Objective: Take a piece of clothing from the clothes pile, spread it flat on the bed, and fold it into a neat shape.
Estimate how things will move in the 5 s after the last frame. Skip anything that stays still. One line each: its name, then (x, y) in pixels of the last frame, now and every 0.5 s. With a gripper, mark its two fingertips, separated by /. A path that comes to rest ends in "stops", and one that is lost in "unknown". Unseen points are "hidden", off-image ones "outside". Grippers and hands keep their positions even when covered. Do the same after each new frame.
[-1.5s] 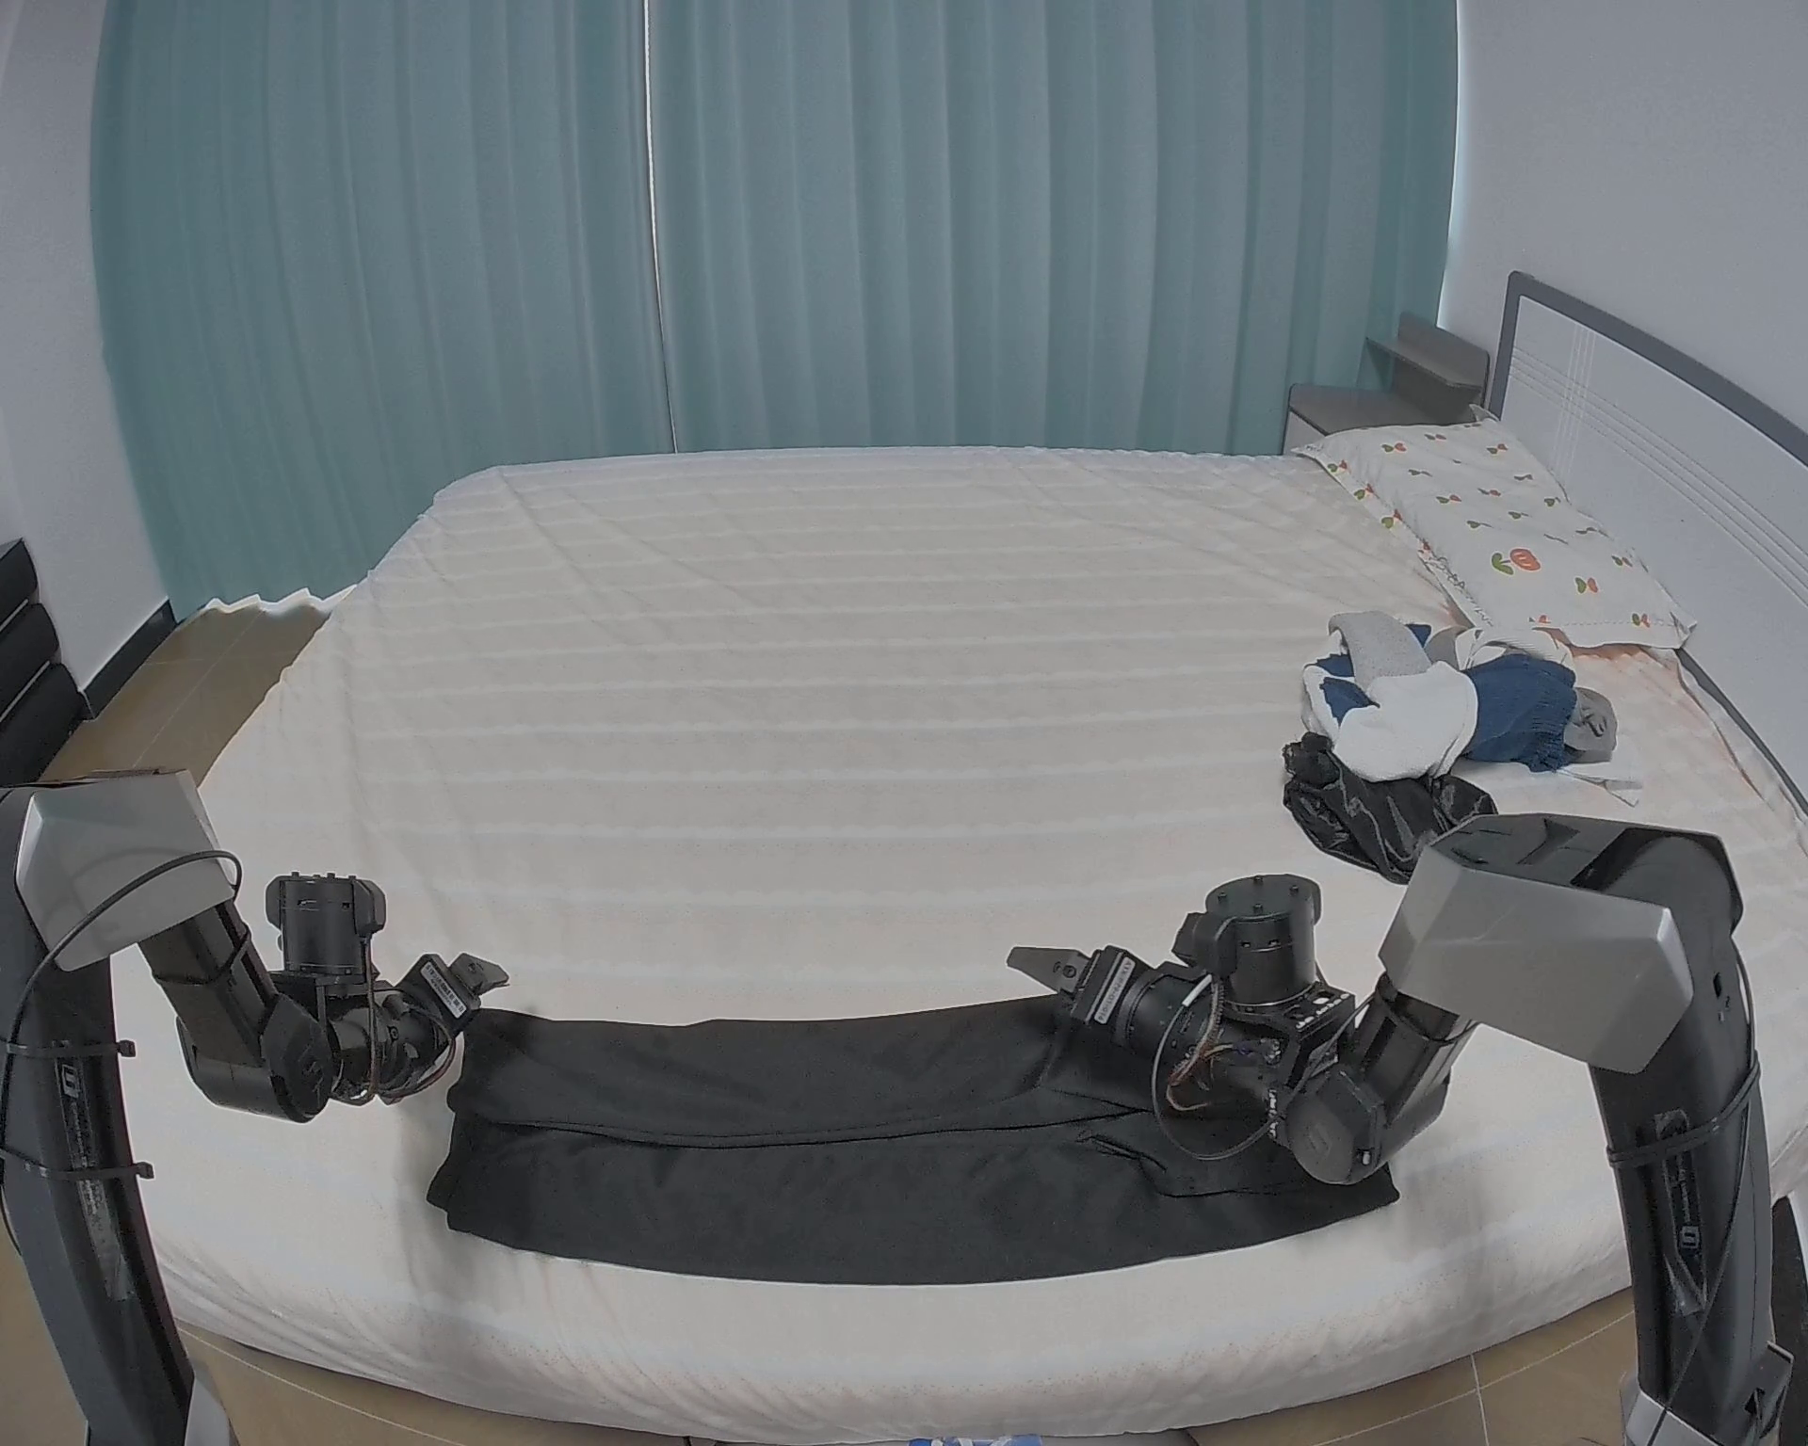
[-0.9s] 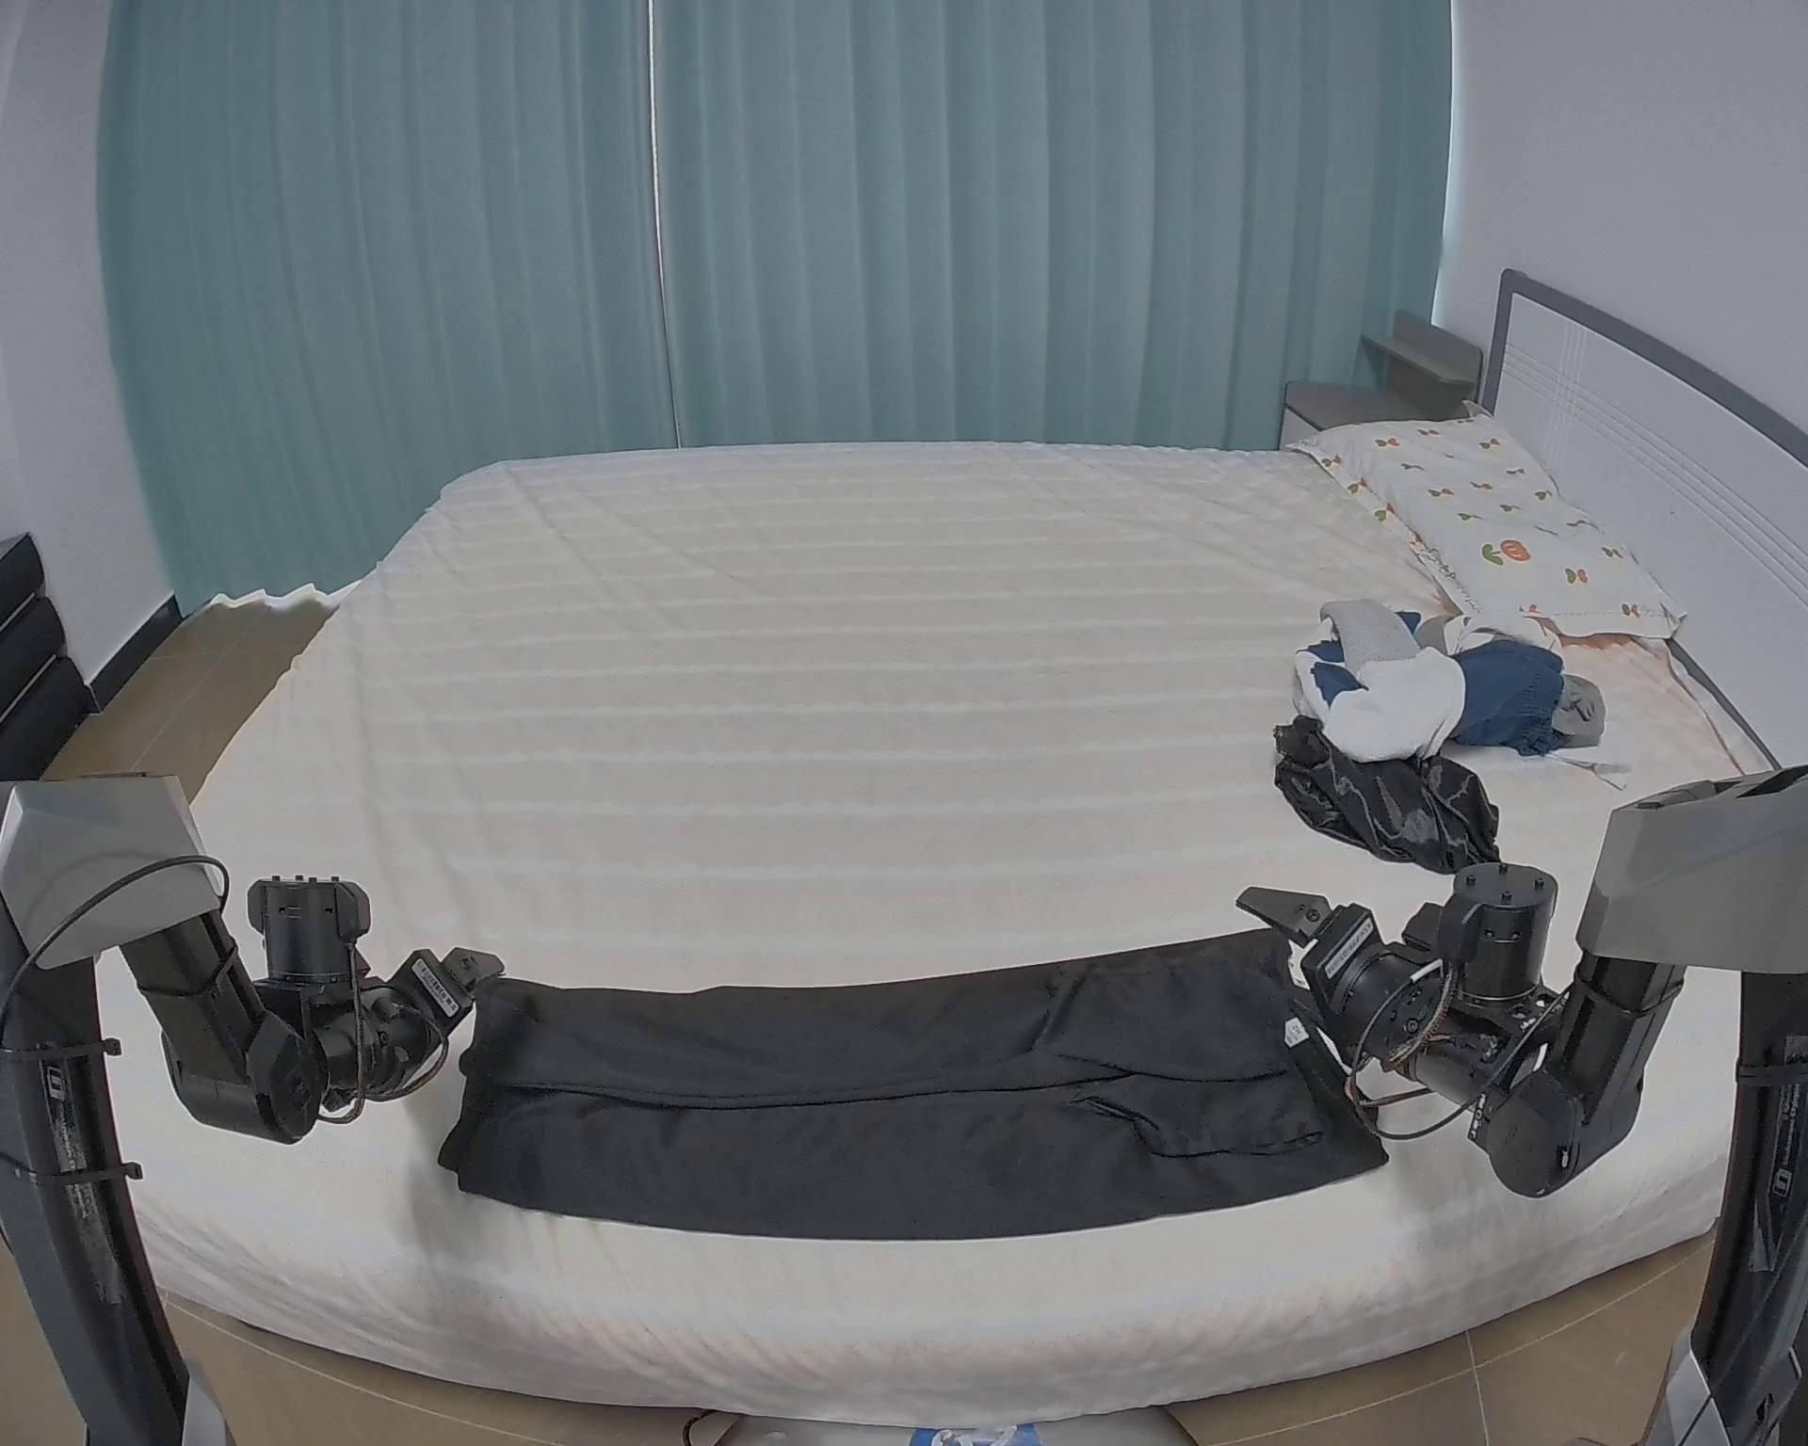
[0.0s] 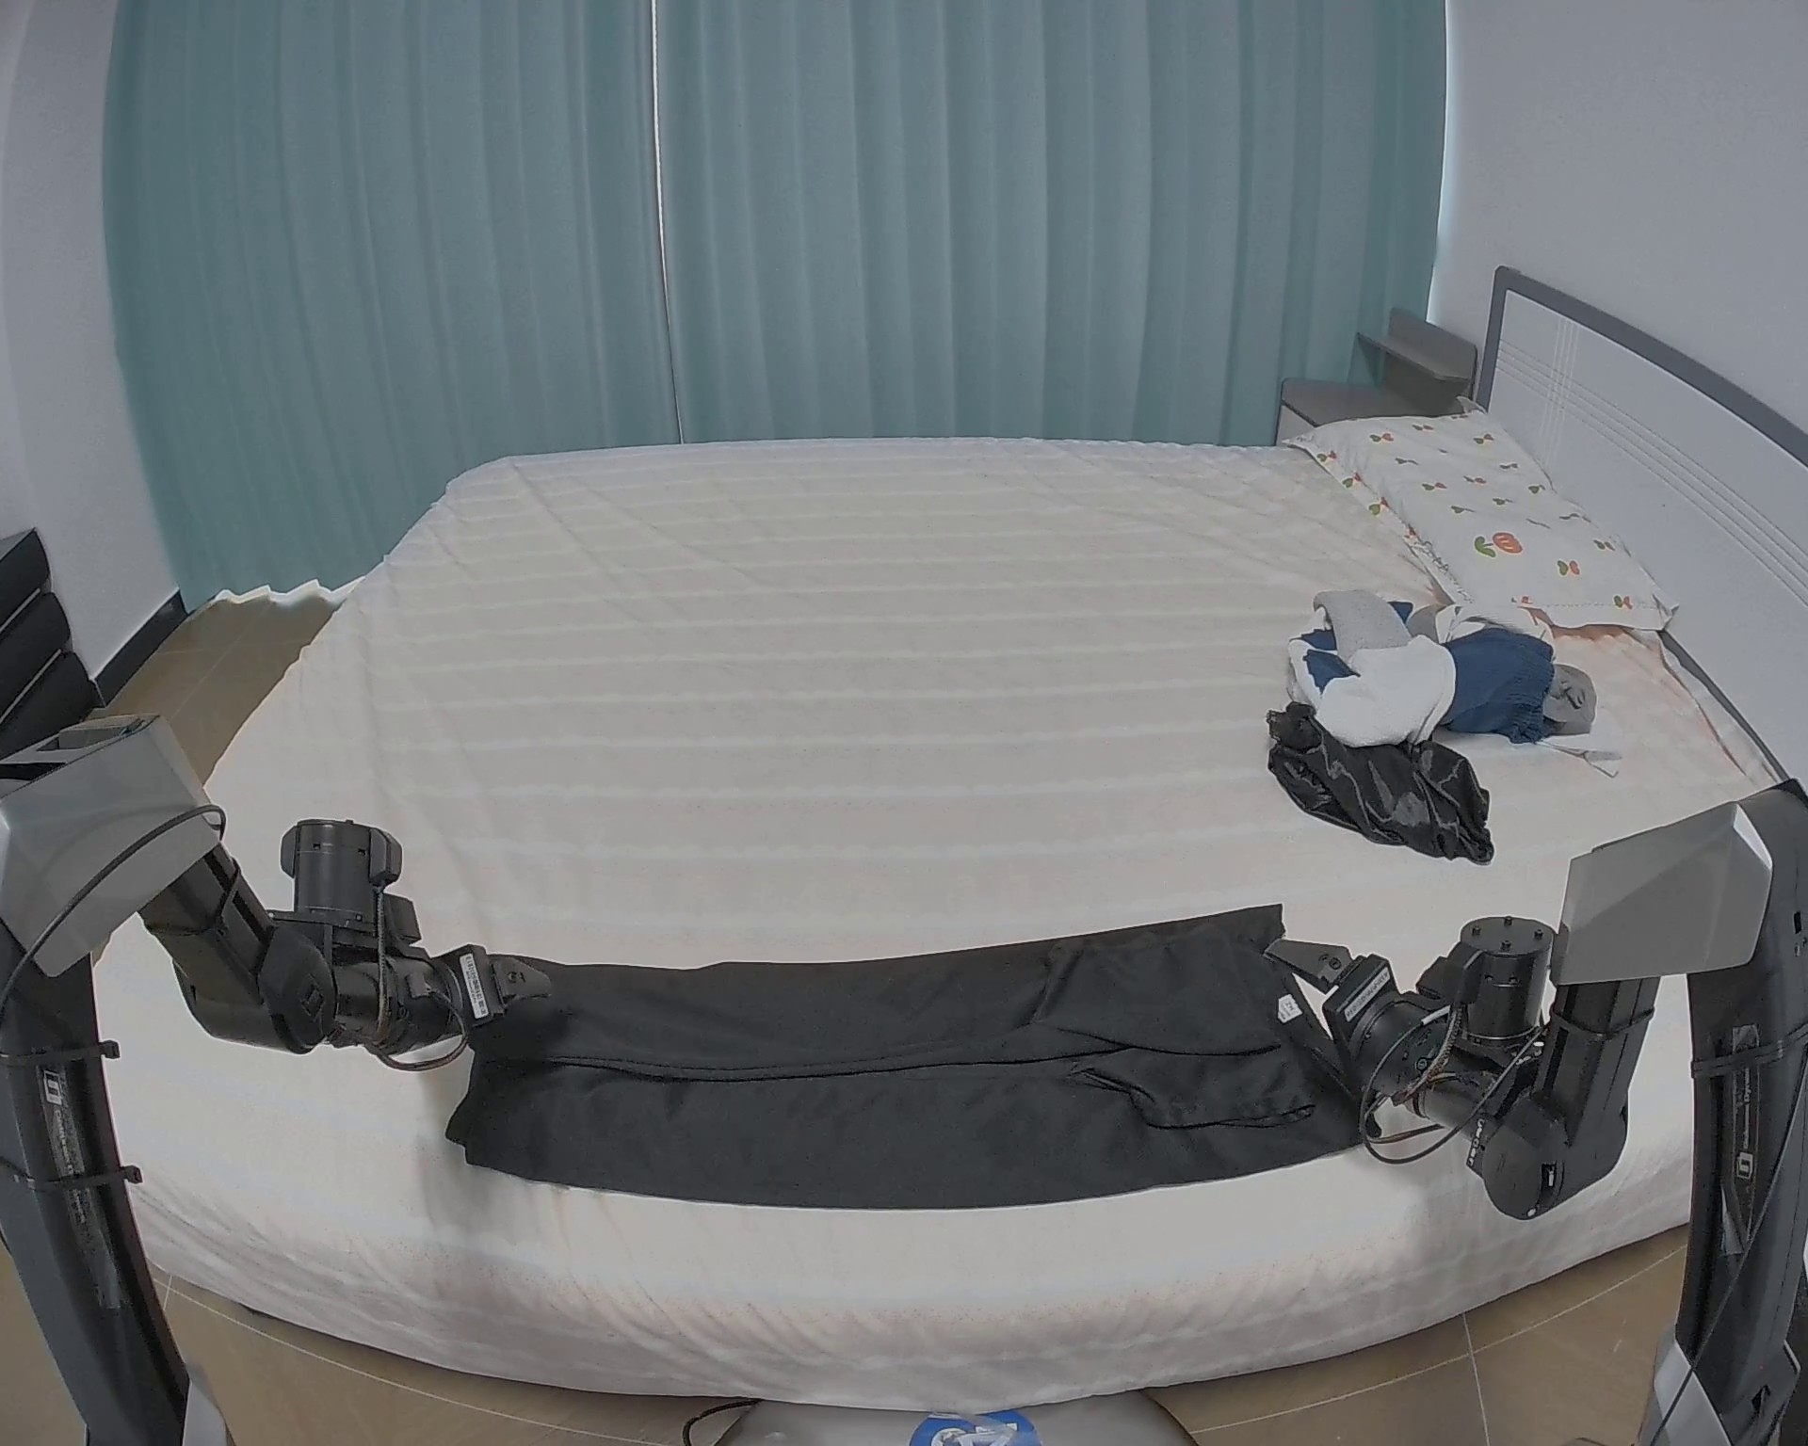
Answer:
black trousers: (929, 1068) (929, 1068) (929, 1068) (929, 1068) (931, 1068) (930, 1066) (921, 1065) (853, 1070) (791, 1070) (718, 1068) (706, 1076)
robot's left gripper: (448, 1020)/(547, 986) (470, 1038)/(573, 1026) (489, 1040)/(589, 1027) (512, 1043)/(565, 1035) (528, 1027)/(536, 1026) (525, 1005)/(532, 1003) (541, 1009)/(548, 1007) (580, 1000)/(589, 997) (676, 989)/(686, 986) (780, 972)/(791, 968) (826, 997)/(882, 969)
robot's right gripper: (1278, 940)/(1314, 1028) (1274, 949)/(1311, 1036) (1272, 951)/(1310, 1038) (1271, 953)/(1309, 1039) (1311, 919)/(1341, 1011) (1383, 873)/(1403, 969) (1391, 871)/(1409, 967) (1385, 878)/(1403, 973) (1377, 885)/(1396, 980) (1372, 892)/(1392, 986) (1363, 899)/(1384, 993)

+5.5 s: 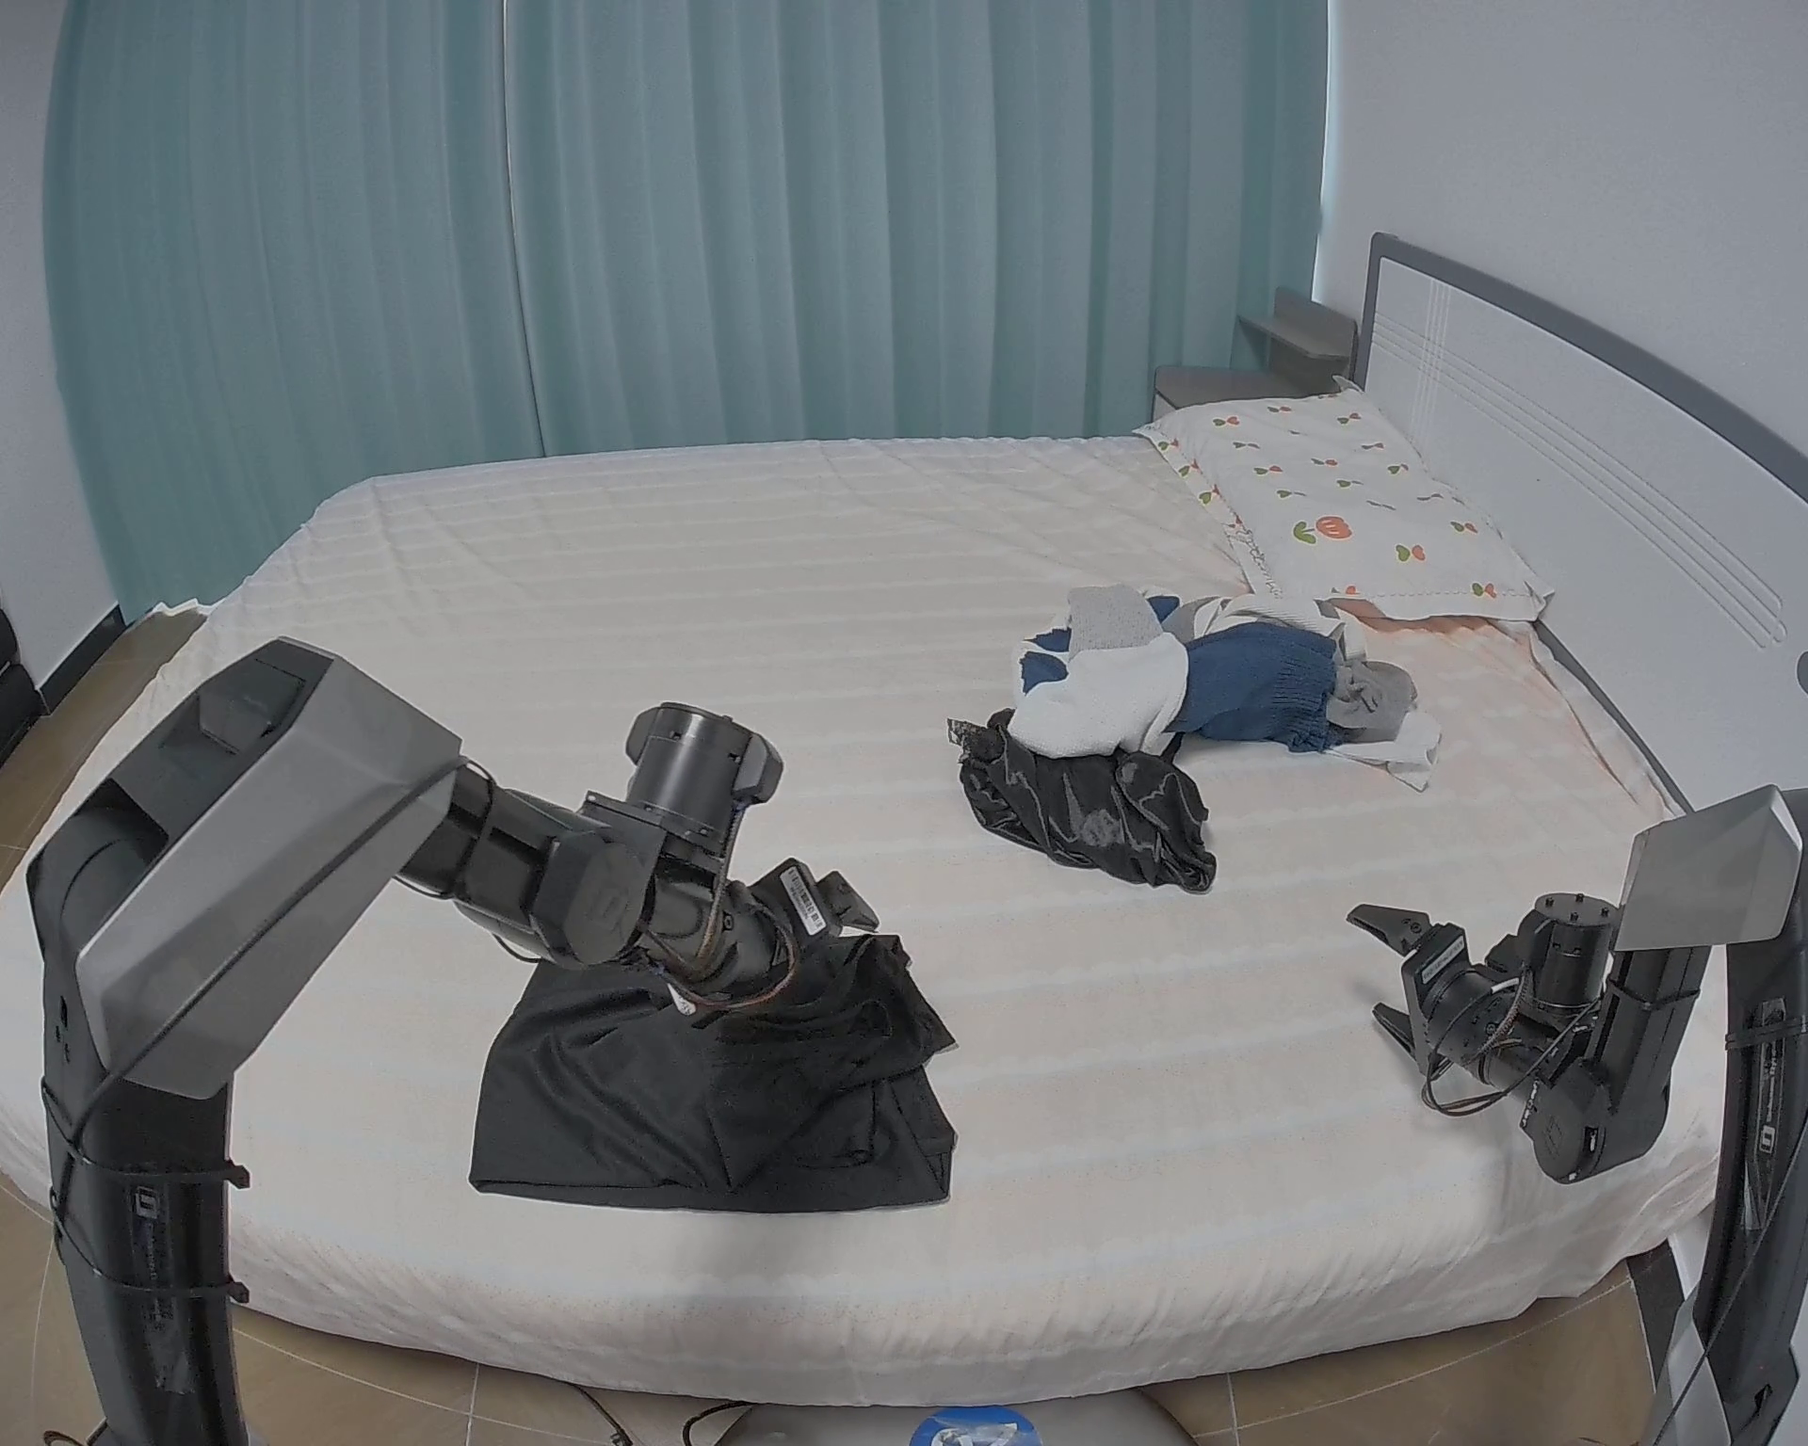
black trousers: (712, 1079) (712, 1079) (759, 1079) (873, 1081) (935, 1086) (981, 1091) (1017, 1096) stops
robot's left gripper: (760, 999)/(873, 923) (640, 1053)/(731, 965) (560, 1056)/(633, 957) (542, 1047)/(610, 947) stops
robot's right gripper: (1361, 905)/(1383, 998) (1356, 911)/(1379, 1002) (1349, 918)/(1375, 1008) (1350, 917)/(1376, 1006) (1258, 930)/(1314, 1000) (1095, 993)/(1212, 1001) (1010, 1013)/(1140, 987) (1088, 1035)/(1147, 1015) (1216, 1076)/(1224, 1074) (1222, 1095)/(1290, 1084) (1244, 1003)/(1348, 1024)

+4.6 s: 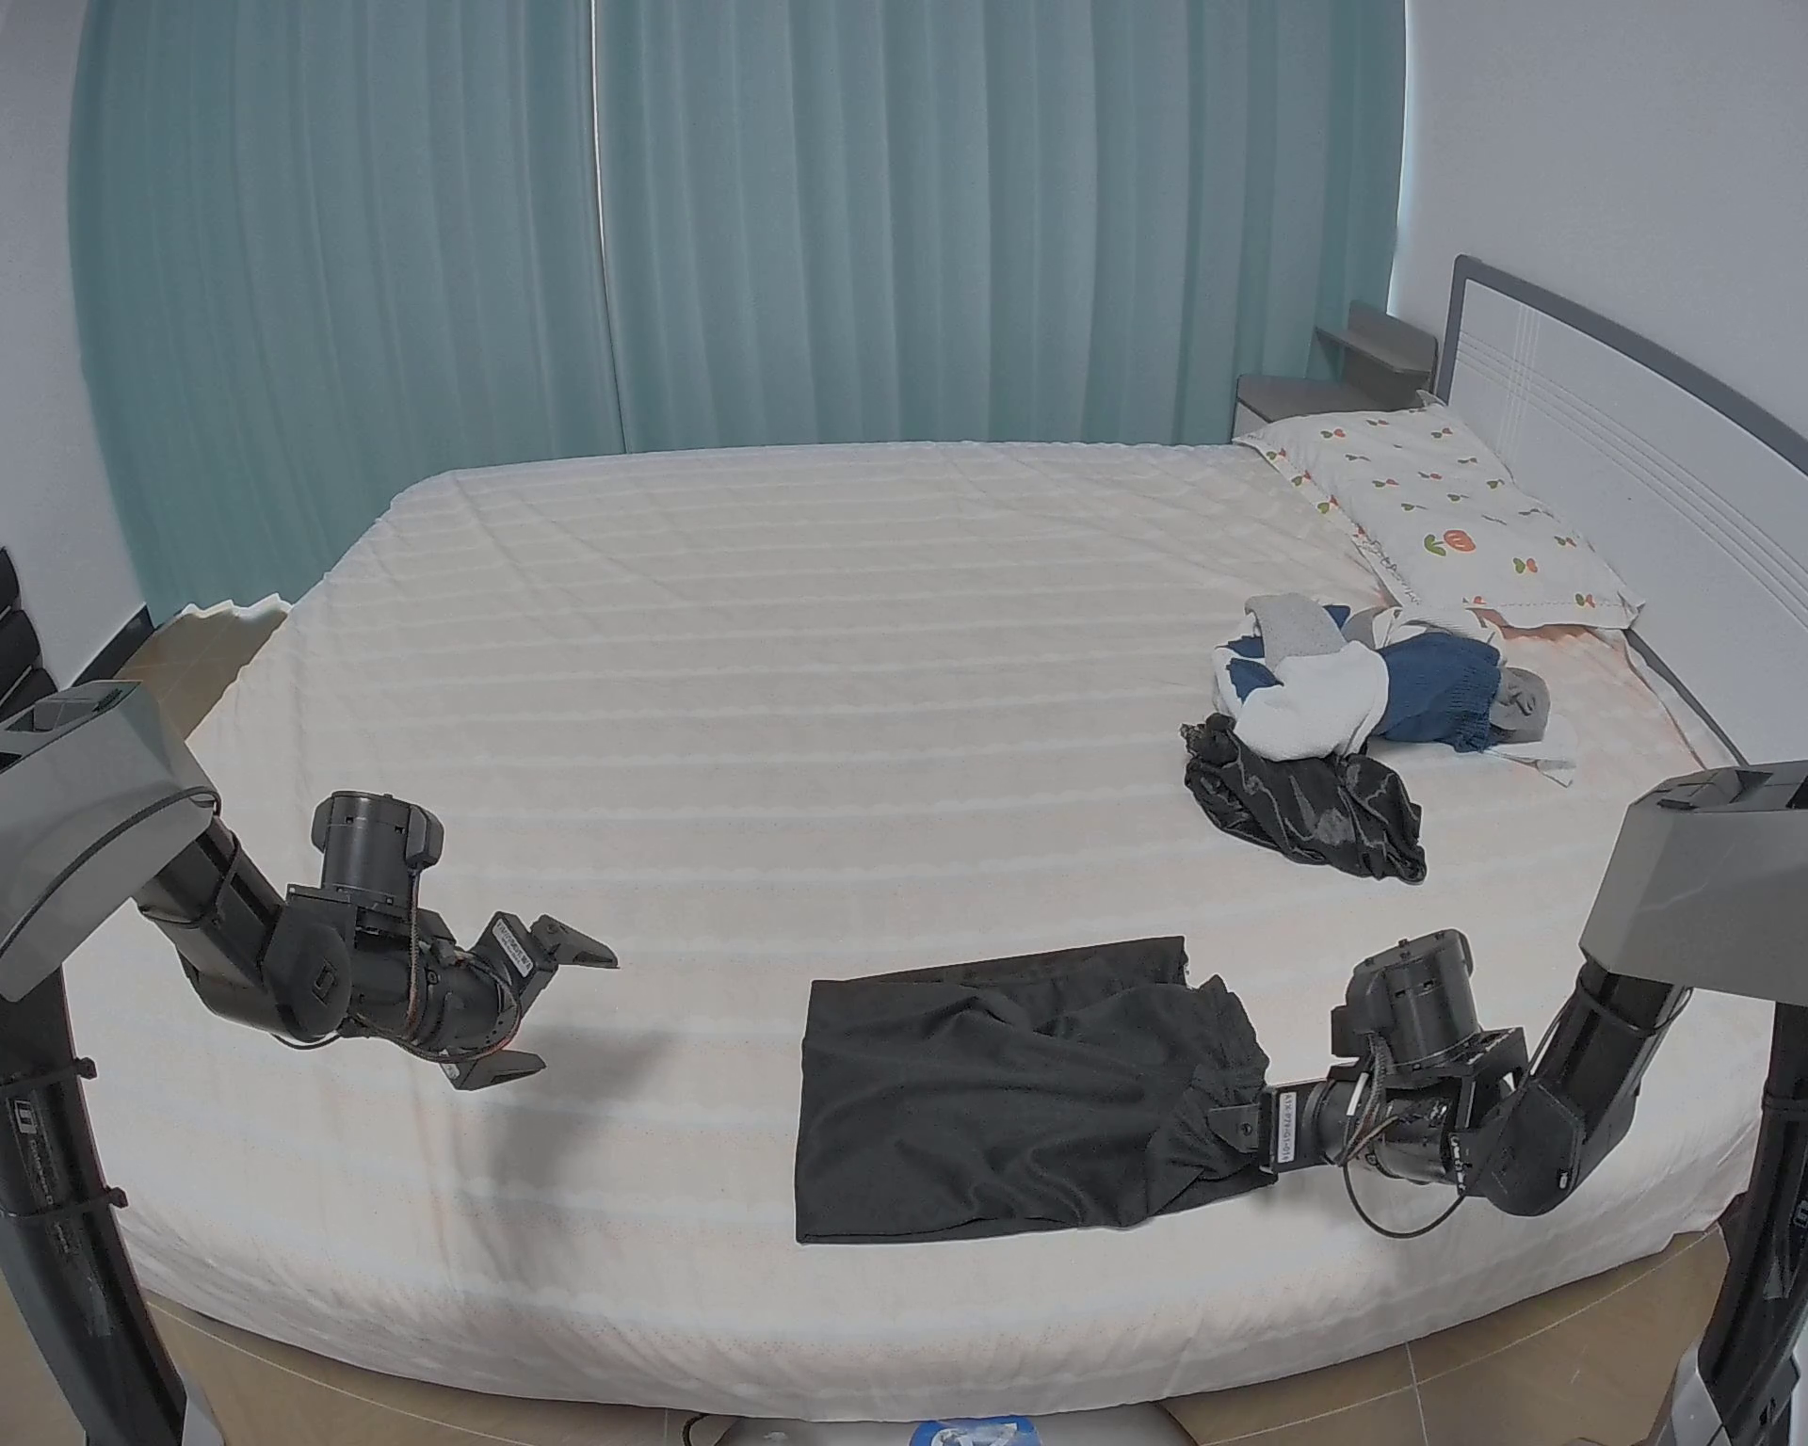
robot's right gripper: (1223, 1102)/(1329, 1088) (1233, 975)/(1333, 1005) (1169, 963)/(1259, 1007) (1211, 985)/(1216, 988) (1215, 878)/(1219, 881) (1186, 892)/(1231, 925) (1202, 979)/(1281, 1020) (1231, 1088)/(1243, 1091) (1284, 1143)/(1288, 1143) (1275, 1170)/(1325, 1176) (1258, 1006)/(1334, 1047)

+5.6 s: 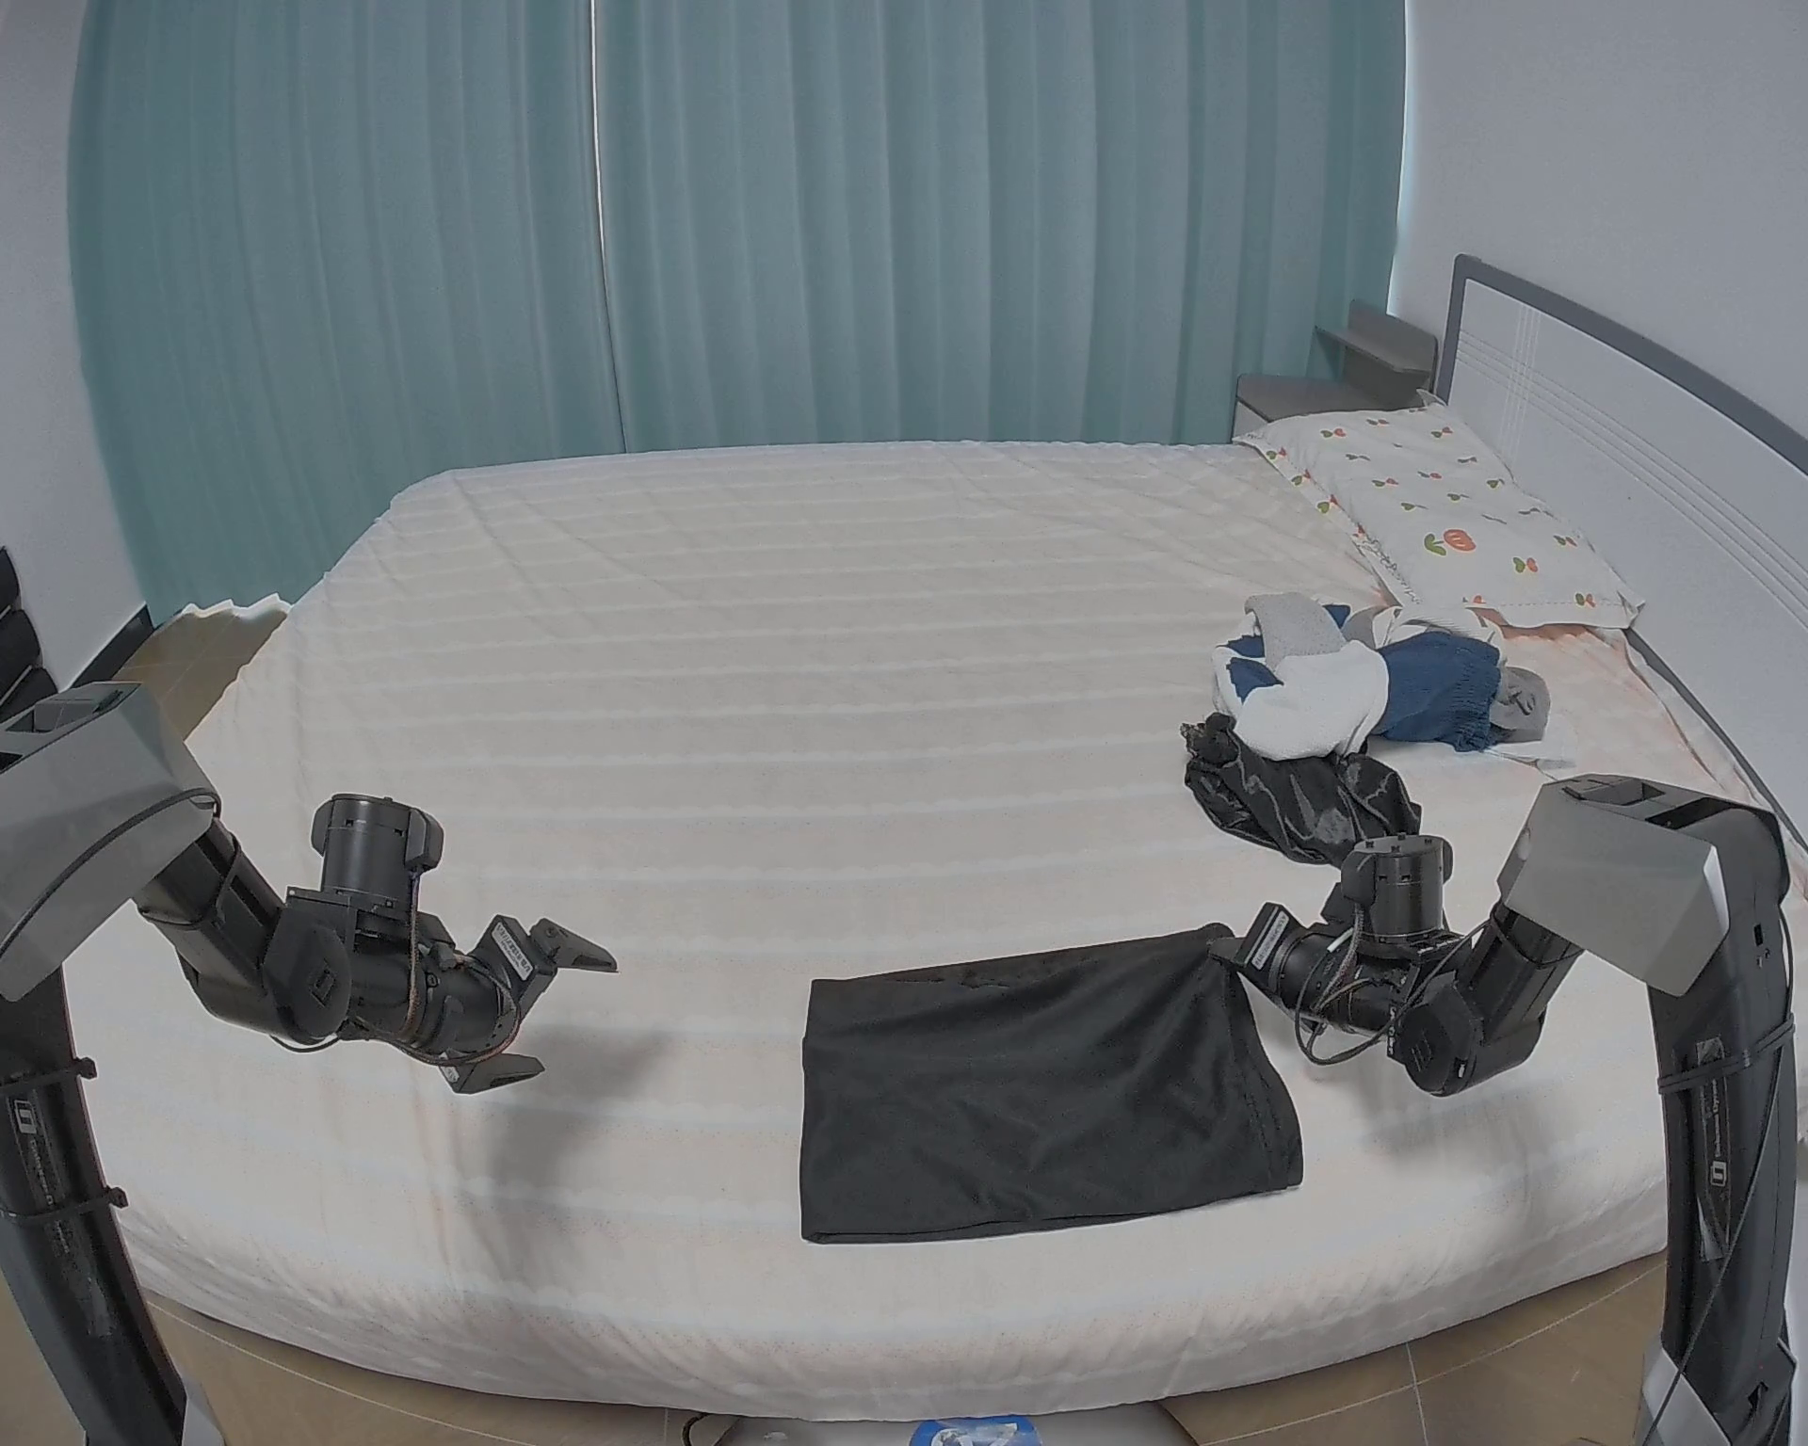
black trousers: (1040, 1090) (1040, 1090) (1038, 1081) (1018, 1045) (941, 1047) (892, 1056) stops
robot's left gripper: (544, 1062)/(614, 963) (544, 1062)/(614, 964) (543, 1061)/(613, 963) (545, 1051)/(614, 952) (583, 1024)/(652, 922) (605, 970)/(687, 889) (655, 965)/(741, 901) (693, 941)/(706, 931) (663, 940)/(667, 936) stops
robot's right gripper: (1222, 936)/(1231, 944) (1222, 918)/(1257, 956) (1280, 907)/(1320, 992) (1292, 907)/(1328, 992) (1292, 906)/(1328, 991) (1288, 915)/(1324, 997) (1282, 927)/(1322, 1006) (1277, 937)/(1319, 1014) (1189, 989)/(1250, 1051) (1104, 1078)/(1178, 1113) (1079, 1095)/(1117, 1109)

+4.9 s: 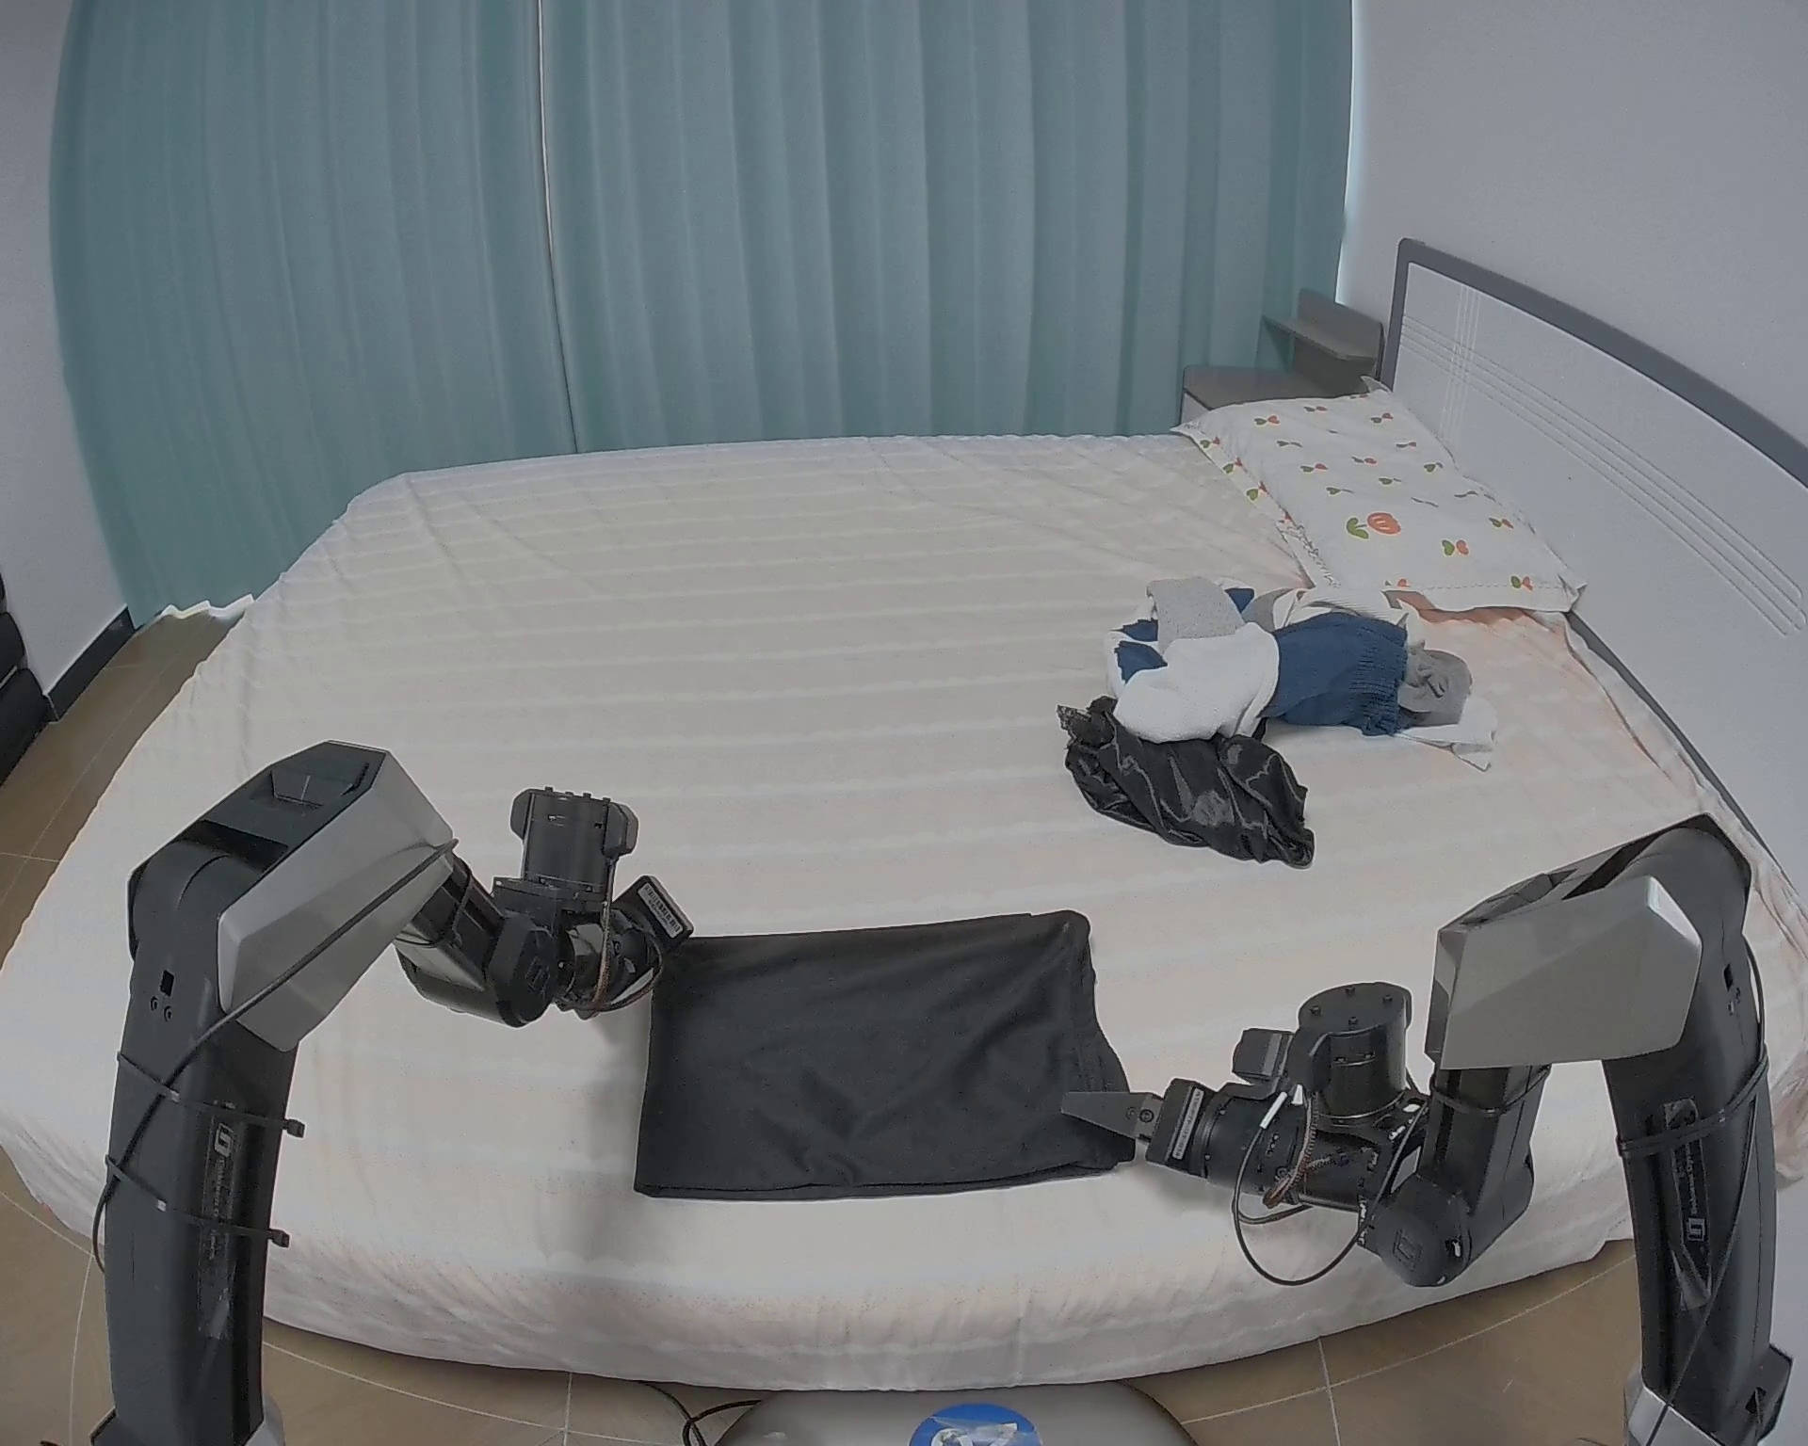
black trousers: (881, 1059) (884, 1060) (887, 1061) (890, 1066) (890, 1092) (890, 1124) stops
robot's left gripper: (655, 942)/(660, 938) (655, 944)/(659, 940) (655, 945)/(661, 941) (618, 977)/(699, 903) (617, 961)/(687, 873) (616, 959)/(687, 872) (616, 958)/(687, 871) (617, 957)/(687, 870) (619, 964)/(690, 878) (624, 982)/(701, 904) (643, 1065)/(741, 1028)
robot's right gripper: (1071, 1088)/(1135, 1114) (1109, 1122)/(1114, 1123) (1125, 1128)/(1131, 1129) (1102, 1081)/(1180, 1109) (1123, 988)/(1199, 1034) (1052, 939)/(1132, 986) (1089, 962)/(1093, 964) (1114, 947)/(1119, 950) (1122, 924)/(1199, 980) (1213, 900)/(1262, 982) (1216, 912)/(1265, 993)

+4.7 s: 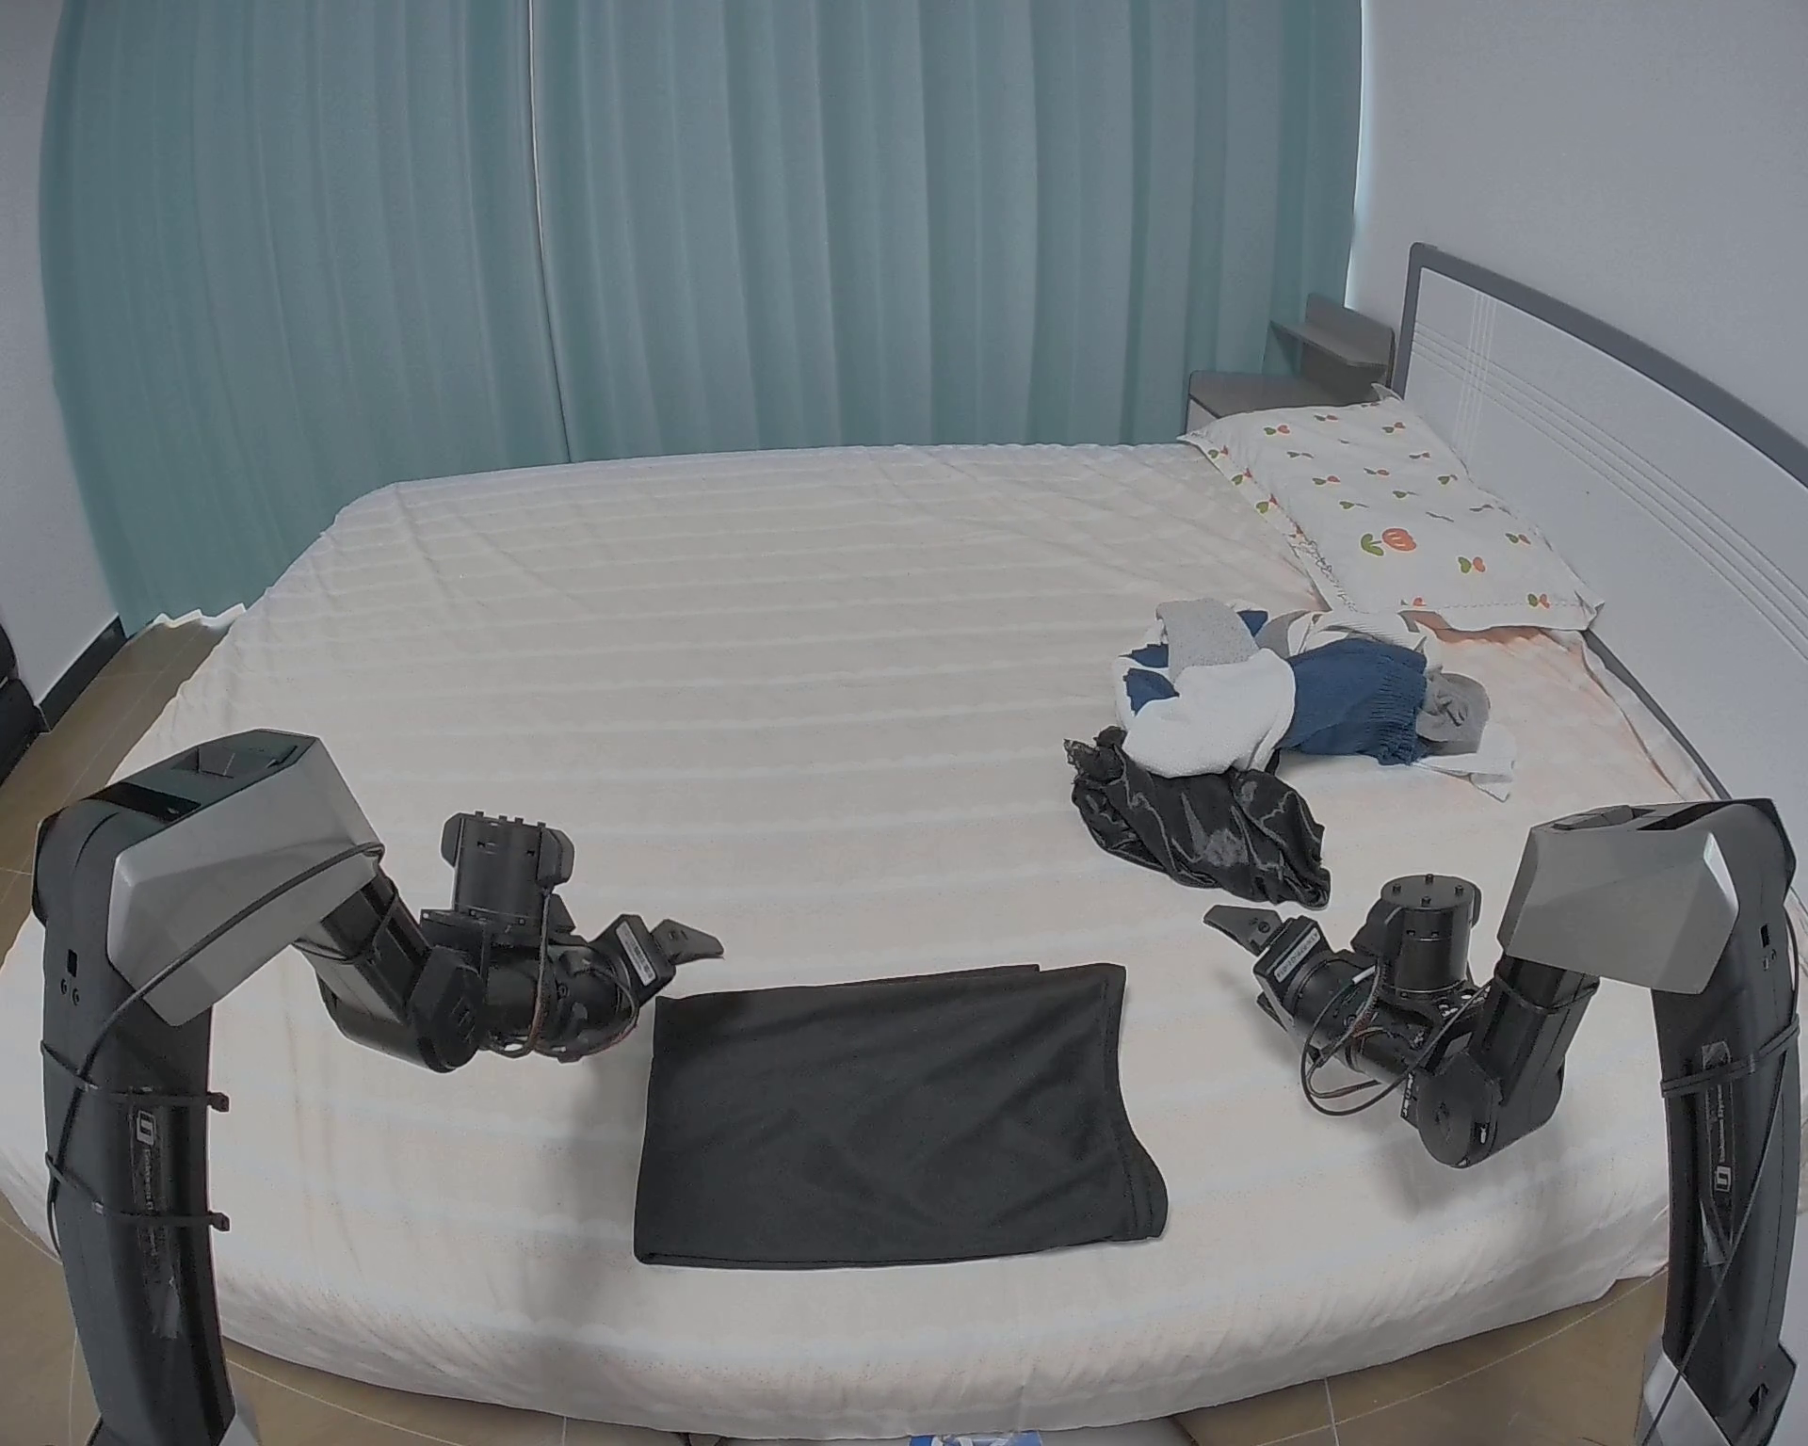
black trousers: (896, 1121) (896, 1121) (896, 1121) (893, 1121) (888, 1120) (888, 1122) (884, 1130) (881, 1124) (874, 1096) stops
robot's left gripper: (635, 1015)/(718, 945) (642, 1081)/(743, 1053) (658, 1105)/(763, 1089) (704, 1103)/(713, 1102) (691, 1082)/(700, 1079) (680, 1081)/(689, 1079) (669, 1092)/(678, 1090) (674, 1098)/(683, 1096) (656, 1074)/(665, 1071) stops

